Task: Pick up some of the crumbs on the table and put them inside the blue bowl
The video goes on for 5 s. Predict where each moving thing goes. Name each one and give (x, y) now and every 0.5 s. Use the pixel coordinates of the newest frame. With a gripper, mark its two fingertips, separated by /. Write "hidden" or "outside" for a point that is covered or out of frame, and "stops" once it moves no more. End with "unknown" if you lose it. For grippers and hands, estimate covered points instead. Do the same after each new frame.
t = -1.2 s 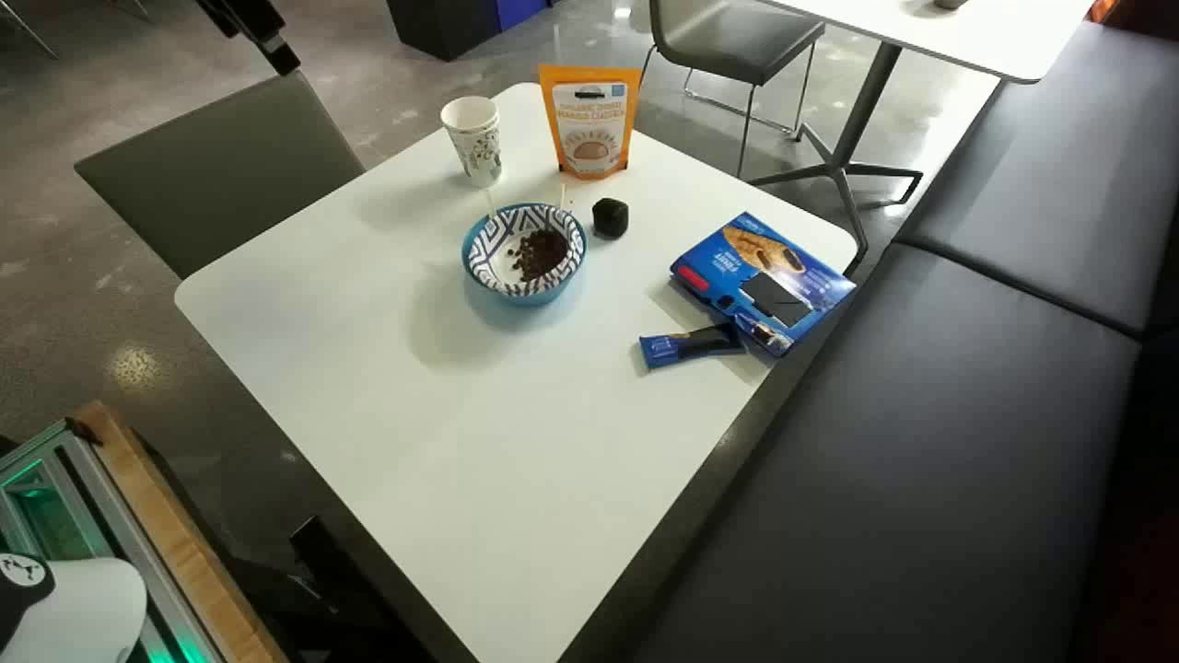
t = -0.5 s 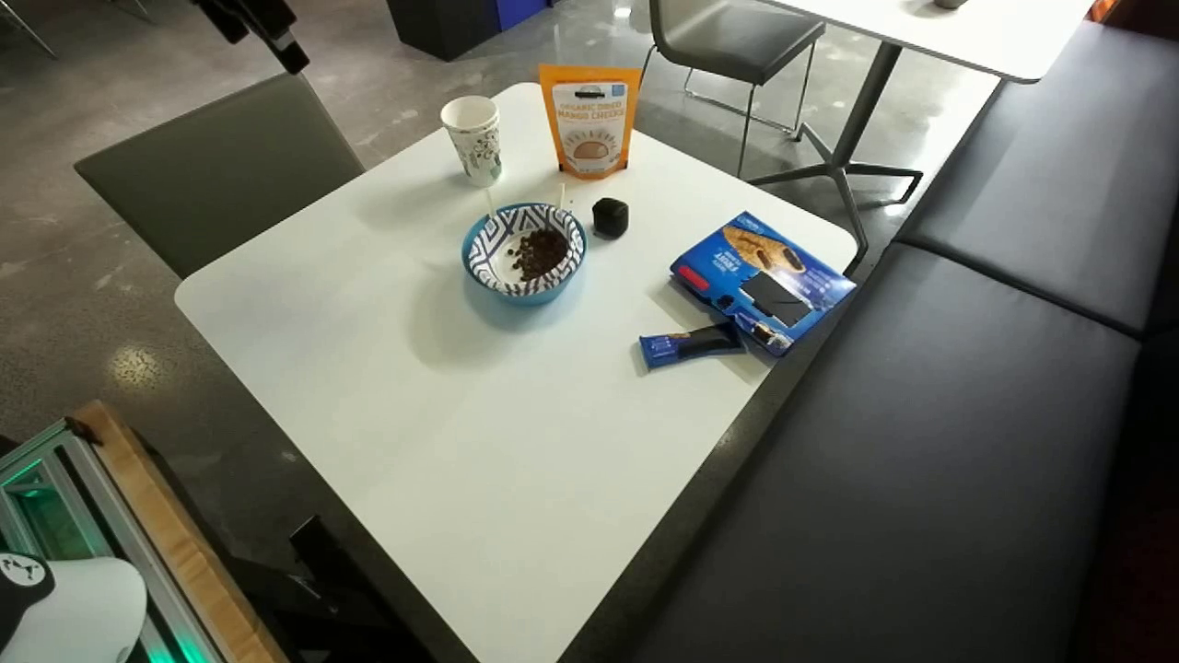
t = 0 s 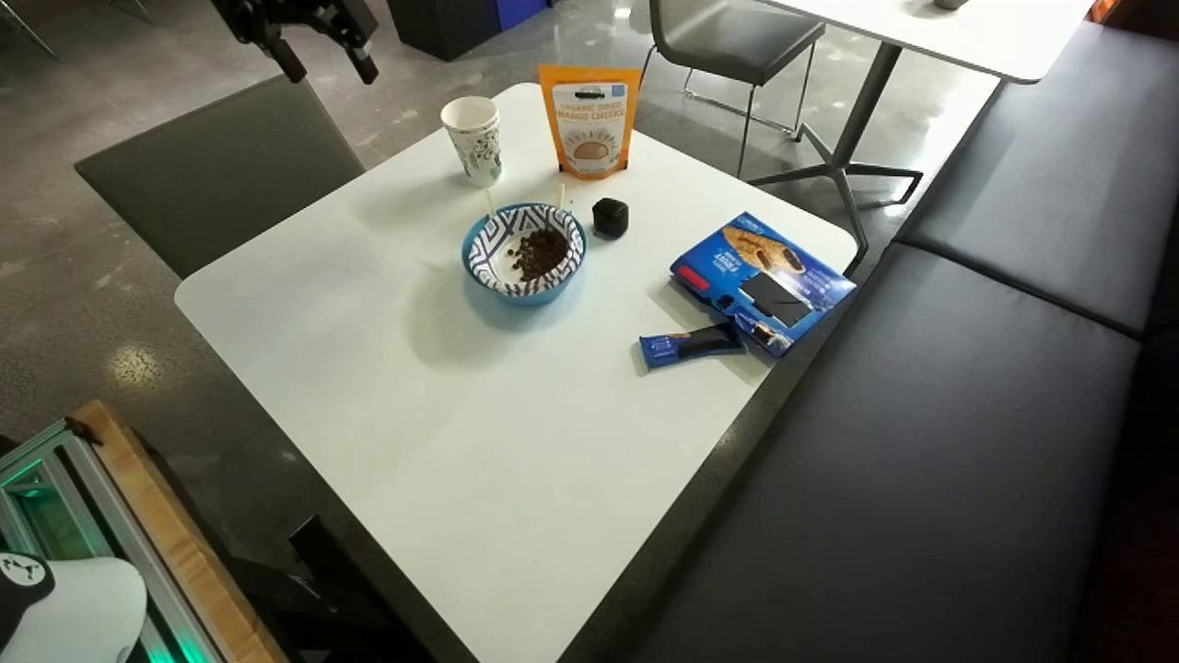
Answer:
gripper: (373, 78)/(305, 79) (436, 110)/(370, 124) (474, 154)/(414, 172) (496, 169)/(440, 189) (501, 170)/(446, 190) (509, 187)/(456, 206) (517, 208)/(465, 228) (530, 216)/(486, 237) (531, 222)/(496, 238) (529, 222)/(504, 234) (525, 224)/(511, 231)

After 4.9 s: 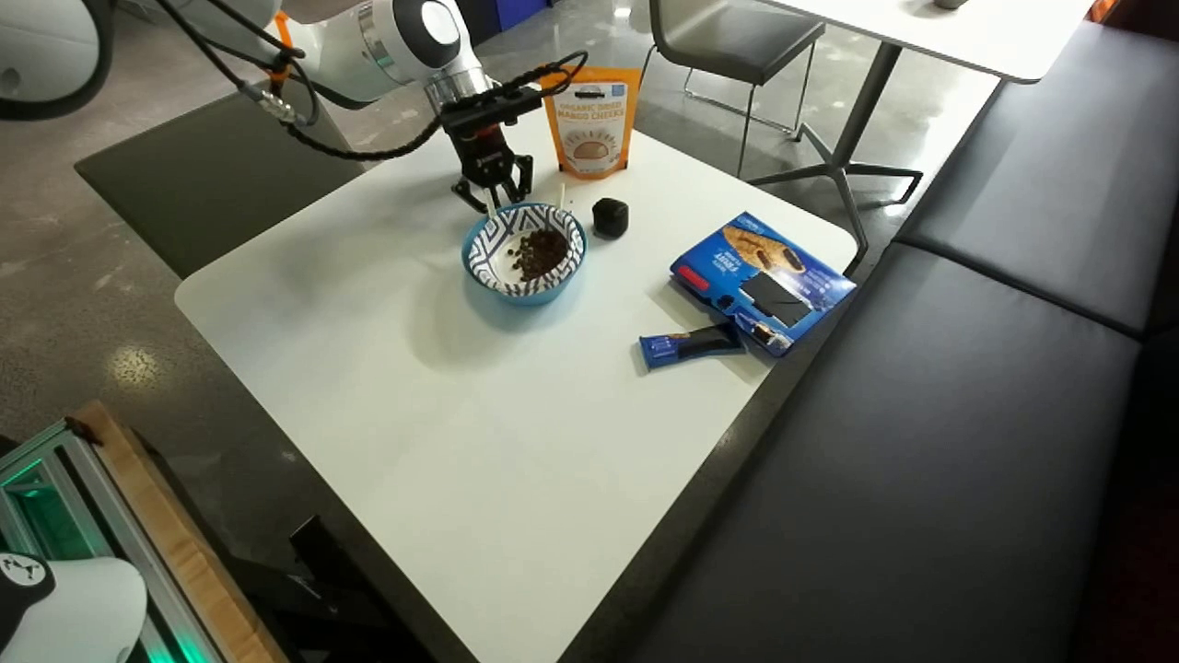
gripper: (525, 224)/(511, 231) (520, 226)/(516, 228) (514, 228)/(513, 229) (511, 213)/(510, 214) (512, 161)/(511, 162) (502, 119)/(502, 119) (483, 102)/(482, 102) (471, 161)/(470, 161) (487, 186)/(486, 187) (505, 200)/(502, 202) (526, 185)/(492, 200)

